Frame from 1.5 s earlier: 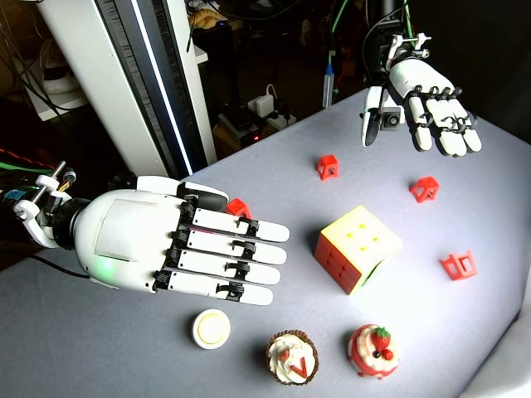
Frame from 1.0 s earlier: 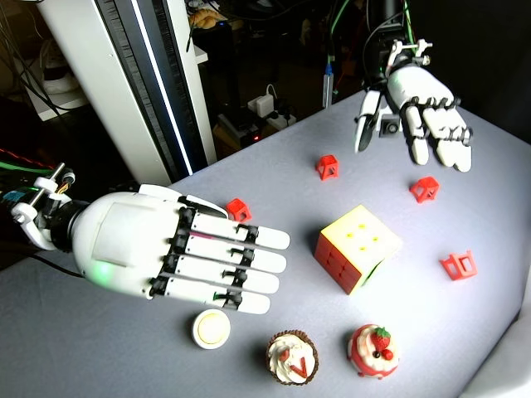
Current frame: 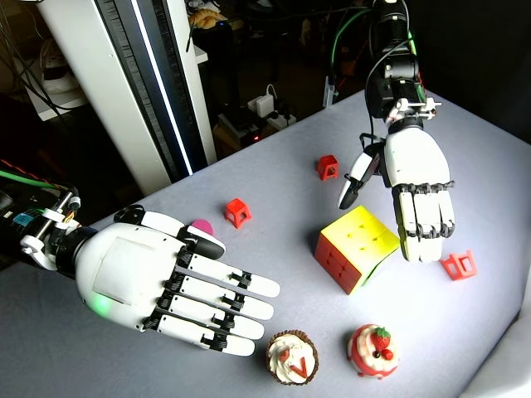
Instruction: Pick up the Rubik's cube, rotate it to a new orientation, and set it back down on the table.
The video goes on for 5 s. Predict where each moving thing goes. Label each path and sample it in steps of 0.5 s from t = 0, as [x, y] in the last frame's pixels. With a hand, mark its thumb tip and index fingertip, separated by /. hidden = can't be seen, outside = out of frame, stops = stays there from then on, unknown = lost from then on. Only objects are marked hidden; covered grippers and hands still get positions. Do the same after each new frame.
Rubik's cube: [358, 250] [358, 249] [359, 249] [358, 247] [354, 239] [349, 231] [346, 227] [344, 221] [344, 218] stops
left robot hand: [223, 251]/[278, 290] [222, 254]/[277, 292] [221, 258]/[276, 294] [221, 260]/[275, 295] [220, 260]/[275, 293] [221, 256]/[278, 283] [238, 241]/[296, 270] [259, 222]/[318, 258] [269, 217]/[330, 259] [273, 217]/[334, 264] [276, 218]/[338, 270]
right robot hand: [342, 208]/[412, 260] [340, 213]/[404, 266] [339, 218]/[395, 271] [337, 221]/[387, 273] [336, 213]/[379, 263] [335, 202]/[374, 253] [332, 196]/[371, 248] [329, 191]/[367, 241] [330, 187]/[365, 234] [330, 185]/[364, 228] [331, 183]/[363, 222]

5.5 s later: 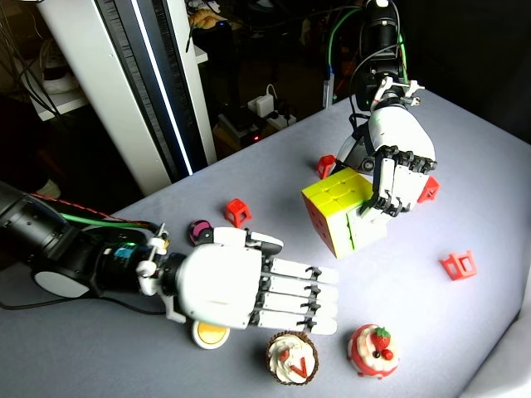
Rubik's cube: [344, 211] [345, 208] [347, 206] [349, 205] [350, 204] [350, 204] [348, 203] [349, 204] [352, 204] [354, 203] [355, 209]
left robot hand: [281, 246]/[337, 277] [295, 219]/[356, 248] [294, 207]/[358, 242] [291, 203]/[356, 237] [290, 202]/[355, 237] [292, 208]/[356, 244] [290, 207]/[349, 238] [284, 194]/[339, 221] [273, 180]/[325, 204] [263, 171]/[310, 186] [259, 169]/[305, 181]
right robot hand: [331, 180]/[363, 217] [332, 177]/[364, 214] [333, 176]/[365, 211] [333, 175]/[366, 211] [334, 174]/[367, 210] [332, 173]/[365, 208] [329, 172]/[363, 207] [329, 172]/[363, 208] [329, 172]/[363, 209] [331, 172]/[369, 208] [335, 177]/[383, 212]

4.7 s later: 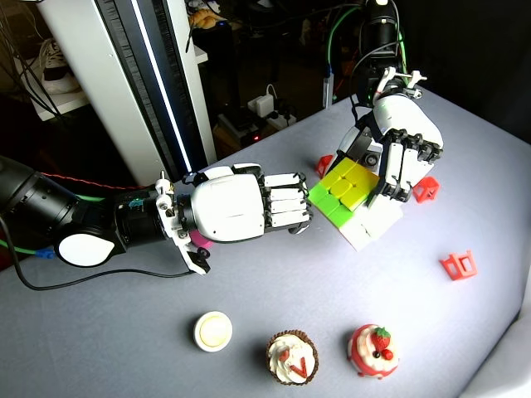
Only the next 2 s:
Rubik's cube: [355, 203] [355, 213] [355, 223] [355, 231] [355, 231]
left robot hand: [260, 169]/[304, 178] [259, 168]/[306, 183] [257, 167]/[307, 188] [255, 166]/[311, 190] [251, 162]/[322, 181]
right robot hand: [332, 172]/[373, 208] [338, 180]/[390, 215] [343, 188]/[406, 221] [344, 183]/[422, 214] [332, 138]/[435, 166]

